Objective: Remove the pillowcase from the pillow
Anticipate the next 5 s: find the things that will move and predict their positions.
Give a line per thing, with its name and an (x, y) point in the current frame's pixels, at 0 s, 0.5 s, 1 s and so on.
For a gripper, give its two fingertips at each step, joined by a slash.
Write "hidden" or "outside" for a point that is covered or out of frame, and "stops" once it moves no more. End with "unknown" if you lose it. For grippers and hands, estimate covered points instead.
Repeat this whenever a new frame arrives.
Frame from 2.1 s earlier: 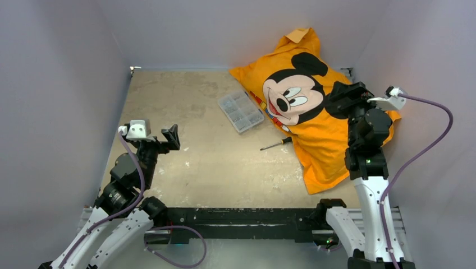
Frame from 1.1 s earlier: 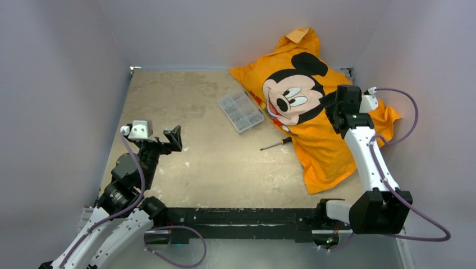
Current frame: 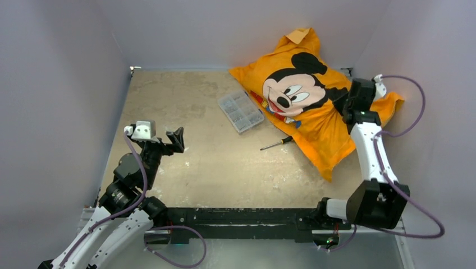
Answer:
orange Mickey Mouse pillowcase: (314, 102) (330, 79) (261, 87) (208, 116) (198, 131) (198, 132) (198, 132) (204, 133) (209, 133) stops
clear plastic compartment box: (241, 111) (241, 111) hidden hidden hidden hidden hidden hidden (259, 115) stops
robot's left gripper: (158, 125)/(182, 127) (158, 126)/(182, 127) (156, 126)/(181, 127) (154, 126)/(178, 127) (158, 126)/(183, 127) (162, 141)/(184, 131) (167, 156)/(186, 143) (171, 148)/(186, 133) (188, 115)/(203, 103) (170, 102)/(189, 92) (164, 122)/(186, 120)
robot's right gripper: (338, 100)/(338, 100) (305, 43)/(305, 43) (257, 15)/(257, 15) (215, 85)/(215, 85) (228, 105)/(232, 105) (224, 99)/(243, 95) (222, 69)/(240, 65) (223, 116)/(240, 109) (224, 150)/(238, 143) (224, 120)/(240, 114) (234, 89)/(250, 88)

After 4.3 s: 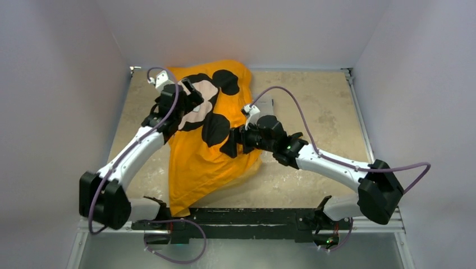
orange Mickey Mouse pillowcase: (211, 133) (212, 134) (213, 134) (218, 131) (245, 100) (232, 91) (198, 108) (194, 119) (190, 129) (184, 126) (182, 123)
robot's left gripper: (183, 105)/(200, 94) (162, 116)/(184, 111) (167, 124)/(189, 123) (166, 124)/(188, 123) (159, 125)/(182, 122) (153, 126)/(176, 122) (140, 126)/(164, 121) (153, 127)/(176, 122) (175, 150)/(193, 141) (179, 146)/(195, 134) (171, 117)/(192, 110)
robot's right gripper: (221, 148)/(235, 140) (235, 86)/(252, 83) (230, 106)/(244, 105) (233, 104)/(233, 104) (248, 40)/(248, 40) (206, 67)/(206, 67) (169, 95)/(182, 88) (201, 98)/(221, 92) (219, 138)/(236, 132) (202, 126)/(218, 120) (206, 106)/(226, 102)

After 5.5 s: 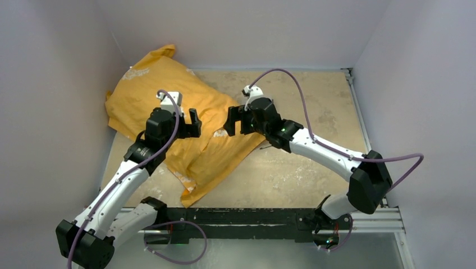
robot's left gripper: (179, 121)/(201, 122) (183, 124)/(204, 126) (185, 125)/(206, 128) (190, 126)/(210, 130) (201, 135)/(220, 143) (207, 126)/(227, 134) (202, 130)/(218, 136) (201, 128)/(208, 131) stops
robot's right gripper: (224, 125)/(244, 120) (217, 135)/(234, 129) (219, 135)/(233, 133) (230, 141)/(242, 142) (235, 145)/(244, 146) (236, 146)/(244, 147) (236, 145)/(244, 146) (225, 128)/(243, 130) (224, 134)/(242, 136) (239, 141)/(250, 146) (241, 135)/(253, 140)

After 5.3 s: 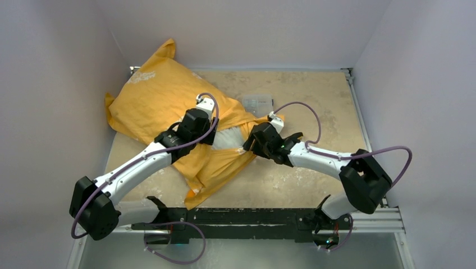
robot's left gripper: (198, 128)/(212, 133) (224, 129)/(237, 134) (222, 136)/(239, 138) (228, 137)/(228, 137) (215, 127)/(215, 127) (203, 128)/(203, 128) (191, 128)/(191, 128) (202, 121)/(202, 121) (217, 115)/(217, 115) stops
robot's right gripper: (246, 144)/(258, 149) (245, 142)/(251, 144) (244, 143)/(250, 144) (245, 143)/(251, 145) (247, 134)/(252, 136) (255, 126)/(259, 129) (265, 123)/(270, 127) (265, 114)/(279, 119) (227, 139)/(241, 134) (215, 150)/(229, 141) (207, 163)/(214, 154)

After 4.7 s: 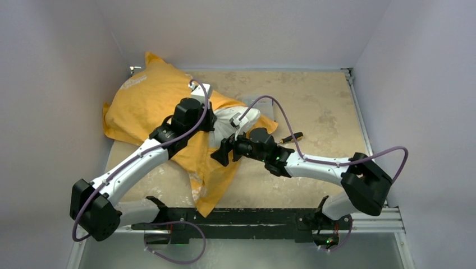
robot's left gripper: (216, 117)/(216, 117) (220, 109)/(220, 109) (216, 102)/(224, 102) (213, 127)/(225, 129) (213, 147)/(226, 149) (219, 147)/(219, 147) (225, 133)/(225, 133) (226, 134)/(226, 134) (224, 131)/(224, 131) (228, 117)/(228, 117) (222, 97)/(222, 97)
robot's right gripper: (211, 155)/(222, 145) (210, 165)/(217, 158) (212, 171)/(218, 163) (212, 174)/(219, 167) (221, 158)/(235, 154) (222, 158)/(236, 154) (213, 168)/(226, 159) (212, 160)/(225, 150) (209, 168)/(219, 159) (216, 169)/(217, 169) (213, 177)/(216, 175)

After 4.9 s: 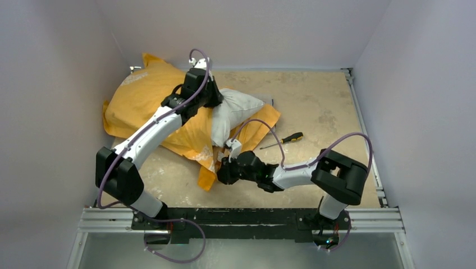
orange Mickey Mouse pillowcase: (178, 117) (179, 119) (180, 122) (181, 123) (181, 123) (182, 126) (185, 132) (182, 133) (176, 132) stops
white pillow: (185, 111) (186, 116) (188, 121) (188, 123) (188, 123) (201, 125) (229, 131) (230, 140) (222, 150) (225, 154) (225, 156)
robot's left gripper: (222, 96)/(222, 96) (195, 97)/(206, 96) (188, 133)/(201, 133) (194, 139)/(206, 139) (199, 150)/(209, 149) (202, 135)/(202, 135) (178, 126)/(178, 126) (174, 125)/(179, 124) (173, 110)/(187, 108) (187, 116)/(201, 115) (213, 110)/(227, 113)
robot's right gripper: (213, 178)/(215, 176) (211, 167)/(225, 162) (222, 142)/(239, 142) (220, 152)/(221, 152) (220, 146)/(220, 146) (238, 135)/(238, 135) (271, 129)/(271, 129) (246, 138)/(251, 135) (230, 115)/(248, 109) (244, 118)/(264, 121) (243, 135)/(259, 137)

